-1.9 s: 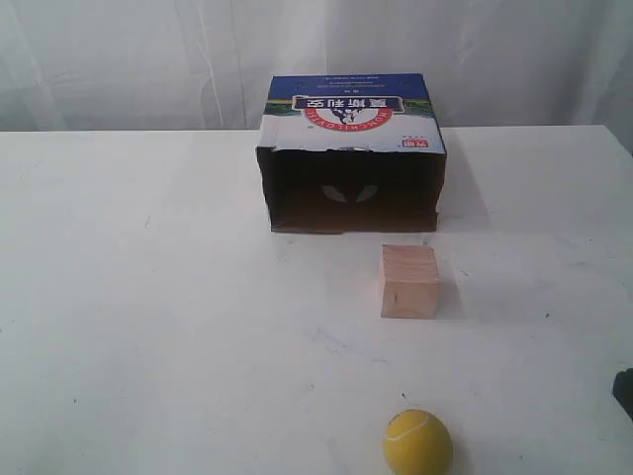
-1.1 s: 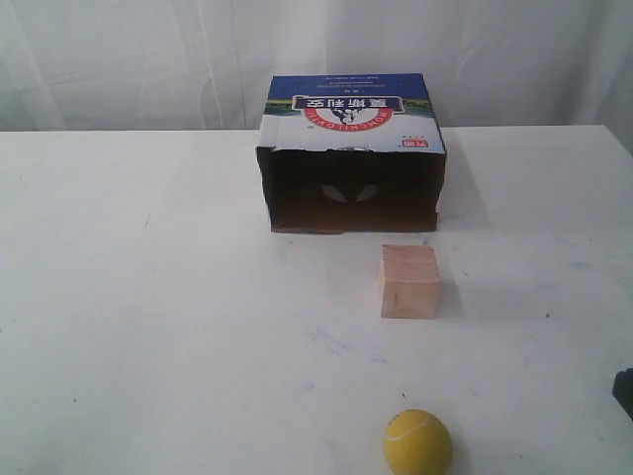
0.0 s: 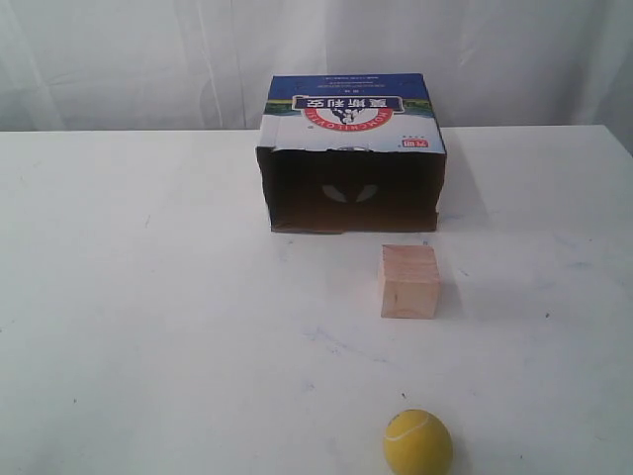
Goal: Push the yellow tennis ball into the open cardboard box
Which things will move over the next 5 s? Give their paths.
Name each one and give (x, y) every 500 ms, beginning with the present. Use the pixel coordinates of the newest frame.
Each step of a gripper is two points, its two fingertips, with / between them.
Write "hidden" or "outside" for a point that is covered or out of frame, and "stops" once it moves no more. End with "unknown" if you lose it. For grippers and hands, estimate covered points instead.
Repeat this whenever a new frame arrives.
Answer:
yellow tennis ball: (417, 443) (417, 443) (417, 443) (417, 443) (414, 441) (399, 431) (390, 413) (384, 414) (373, 399) (361, 390) (347, 384)
robot's right gripper: outside outside (486, 404)/(486, 404) (444, 438)/(444, 438) (435, 443)/(435, 443) (391, 406)/(391, 406) (376, 361)/(376, 361) (385, 388)/(385, 388) (351, 330)/(351, 330) (369, 359)/(369, 359) (334, 375)/(334, 375)

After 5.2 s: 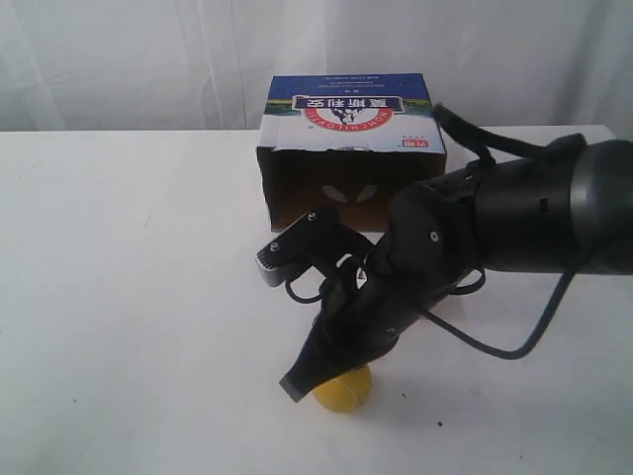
yellow tennis ball: (341, 382) (336, 362) (331, 341) (322, 326) (318, 311) (319, 302) hidden (324, 182) (315, 158) (318, 162) (323, 168)
robot's right gripper: (326, 363)/(326, 363) (307, 300)/(307, 300) (320, 335)/(320, 335) (295, 328)/(295, 328) (301, 277)/(301, 277) (304, 330)/(304, 330) (338, 173)/(338, 173) (322, 179)/(322, 179) (329, 243)/(329, 243) (390, 226)/(390, 226) (483, 303)/(483, 303)

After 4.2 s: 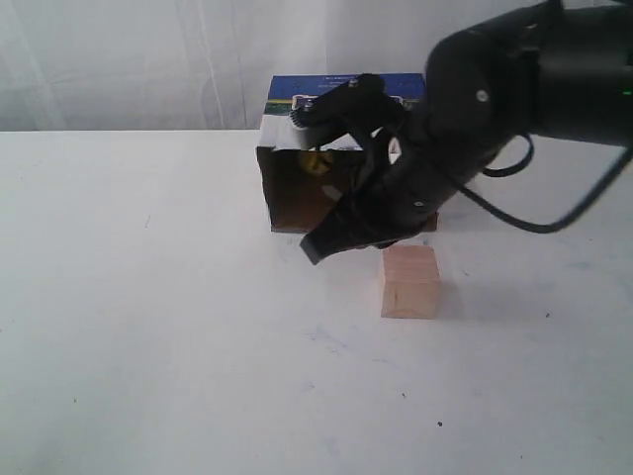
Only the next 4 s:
yellow tennis ball: (315, 158) (320, 164) (325, 170) (330, 176) (318, 169) (306, 163) (305, 150) (305, 141) (302, 140)
robot's right gripper: (355, 238)/(355, 238) (408, 229)/(408, 229) (527, 340)/(527, 340) (592, 387)/(592, 387) (628, 381)/(628, 381) outside stops

